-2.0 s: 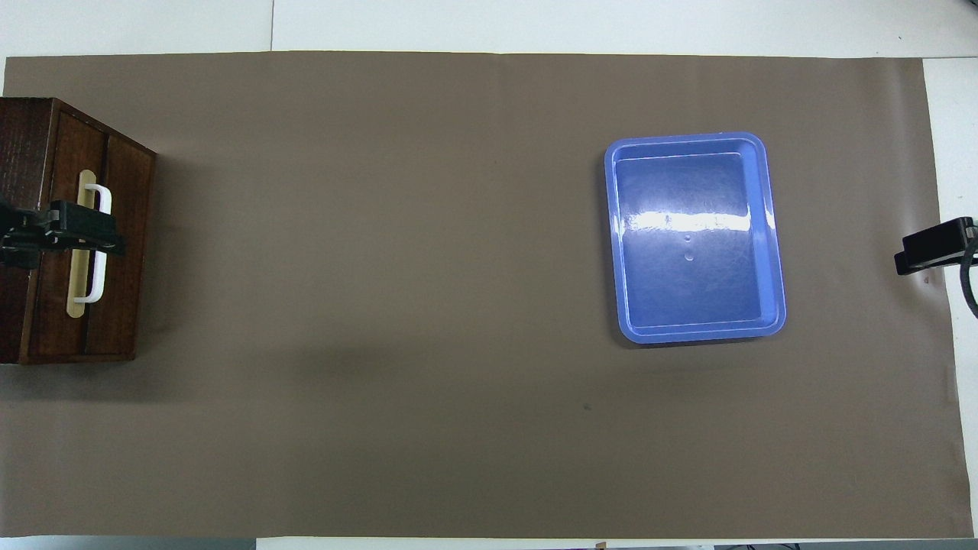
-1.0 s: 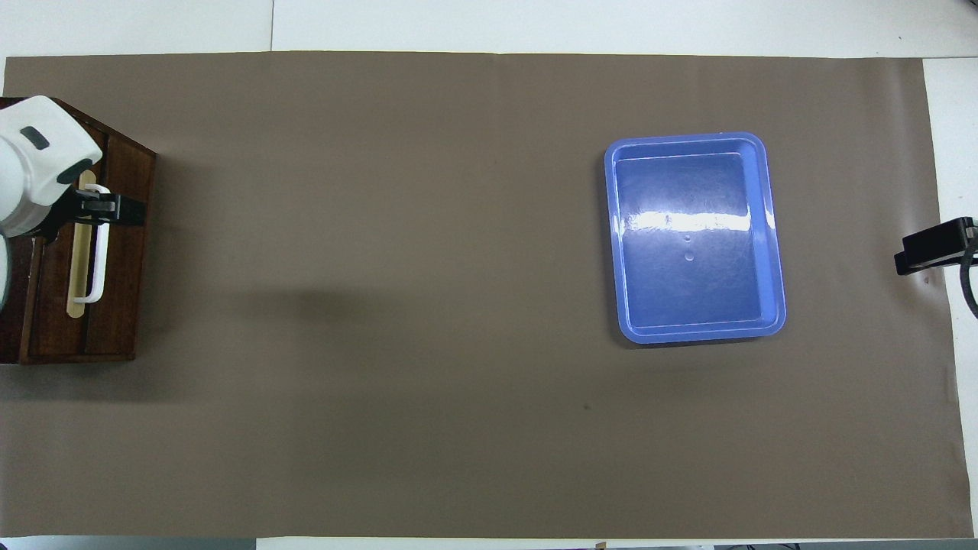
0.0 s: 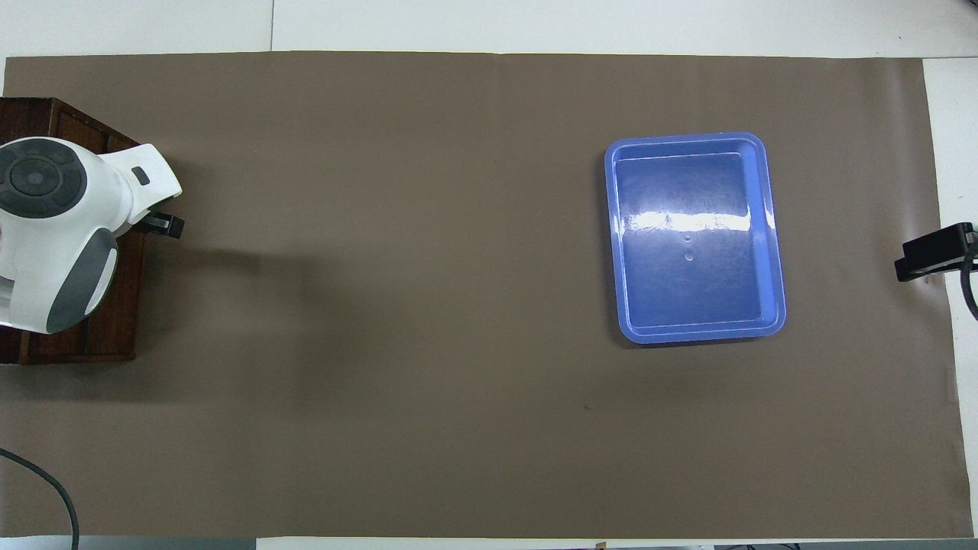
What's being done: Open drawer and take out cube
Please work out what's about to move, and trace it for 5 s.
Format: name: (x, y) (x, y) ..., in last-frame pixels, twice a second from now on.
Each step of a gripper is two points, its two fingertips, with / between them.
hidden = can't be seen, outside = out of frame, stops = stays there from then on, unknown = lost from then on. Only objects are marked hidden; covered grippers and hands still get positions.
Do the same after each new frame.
wooden drawer with white handle: (69, 238) (90, 238) (116, 240) stops
yellow cube: hidden hidden hidden hidden (138, 258) (138, 258) (138, 258) (138, 258) (131, 229) (246, 221) (356, 259)
robot's left gripper: (160, 224)/(91, 207) (224, 214)/(157, 210) (277, 216)/(213, 216) (258, 199)/(190, 210) (111, 169)/(56, 220) (108, 195)/(99, 258) (112, 222)/(105, 284) (126, 226)/(122, 284) (111, 206)/(110, 246) (221, 200)/(229, 240) (336, 242)/(345, 280)
robot's right gripper: outside/(905, 270) outside/(891, 273) (936, 270)/(851, 281) (898, 265)/(816, 288) (850, 257)/(782, 305) (776, 242)/(729, 303) (712, 240)/(689, 309) (645, 243)/(645, 314) (593, 242)/(597, 311) (547, 248)/(550, 316) (475, 262)/(478, 328)

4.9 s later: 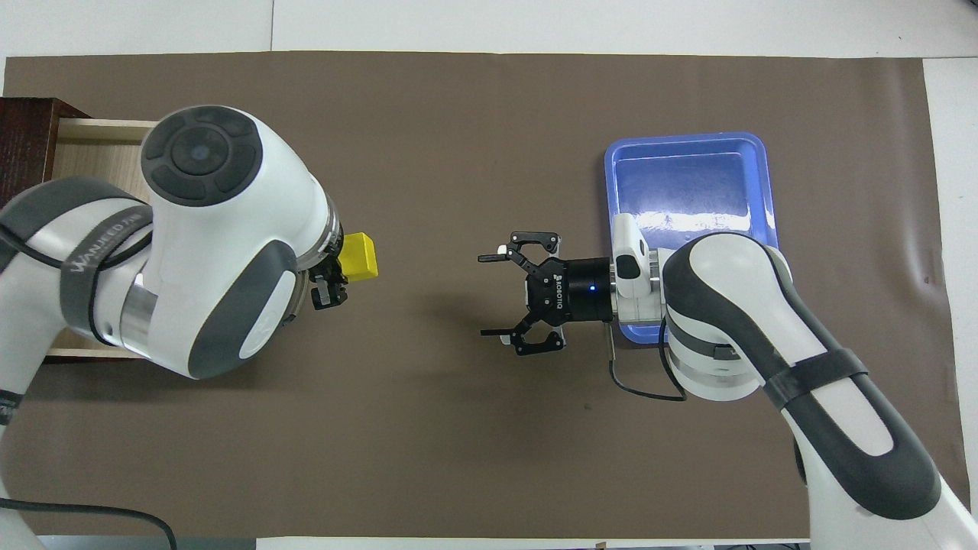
yellow cube: (353, 257) (378, 274) (394, 281) (402, 287) (405, 290) (405, 290) (405, 290) (406, 290) (408, 288) (482, 263) (568, 236)
robot's left gripper: (328, 238)/(336, 276) (357, 256)/(365, 293) (373, 264)/(382, 300) (381, 270)/(389, 307) (382, 274)/(390, 311) (383, 274)/(390, 311) (383, 273)/(391, 310) (384, 270)/(391, 307) (353, 241)/(364, 306) (295, 229)/(301, 295) (207, 210)/(204, 271)
robot's right gripper: (481, 262)/(484, 329) (446, 265)/(451, 329) (420, 262)/(423, 327) (414, 263)/(416, 327) (412, 253)/(414, 318) (400, 259)/(400, 323) (391, 271)/(391, 316) (391, 270)/(391, 311) (392, 265)/(392, 302) (417, 240)/(416, 278) (548, 213)/(548, 250)

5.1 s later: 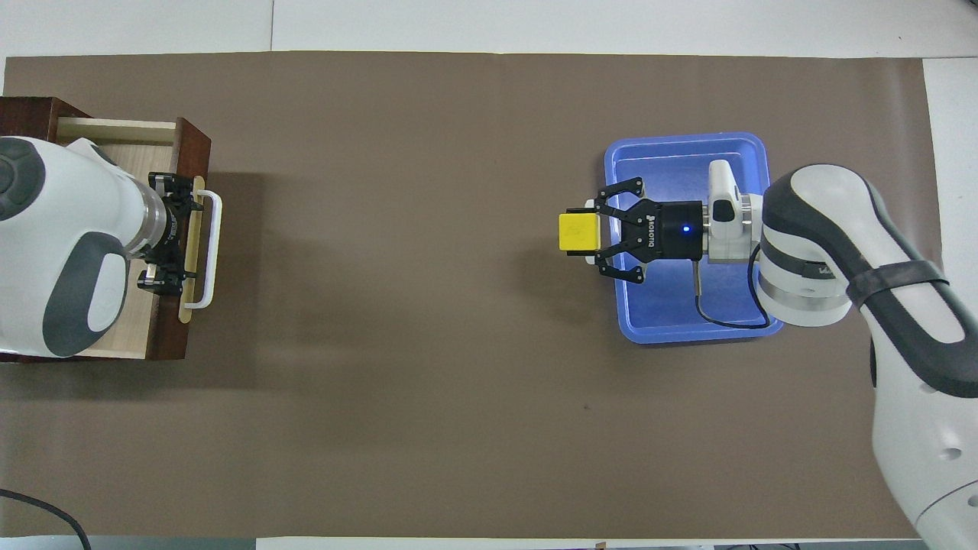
wooden drawer with white handle: (115, 240) (77, 239) (67, 238) stops
yellow cube: (579, 232) (647, 246) (680, 252) (693, 253) (700, 253) stops
robot's left gripper: (192, 208)/(188, 269) (85, 206)/(72, 267) (76, 208)/(41, 268) (115, 264)/(37, 301) (141, 277)/(56, 299) (145, 272)/(61, 290) (153, 269)/(71, 284) (146, 264)/(63, 280) (136, 264)/(51, 276) (131, 260)/(46, 268) (133, 255)/(49, 258)
robot's right gripper: (567, 213)/(567, 249) (647, 227)/(646, 261) (669, 242)/(668, 274) (683, 234)/(681, 266) (691, 224)/(687, 275) (693, 216)/(689, 271) (721, 203)/(722, 266) (792, 187)/(780, 250) (885, 223)/(843, 279) (964, 245)/(886, 276) outside/(916, 321)

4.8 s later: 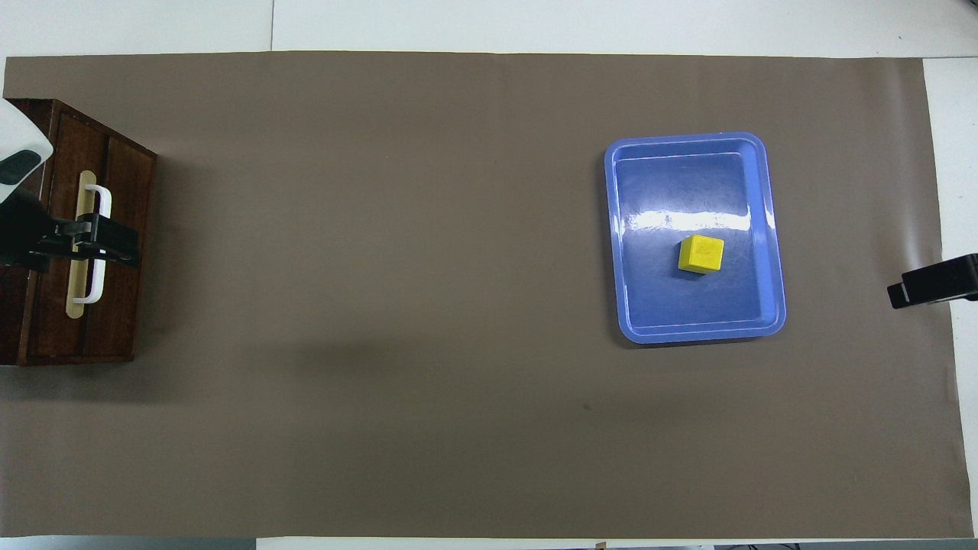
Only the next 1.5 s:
robot's left gripper: (131, 258)/(46, 263) (134, 252)/(50, 255) (132, 239)/(48, 242) (130, 238)/(45, 242)
robot's right gripper: outside/(897, 295) outside/(932, 302) outside/(893, 273) (973, 269)/(884, 270)

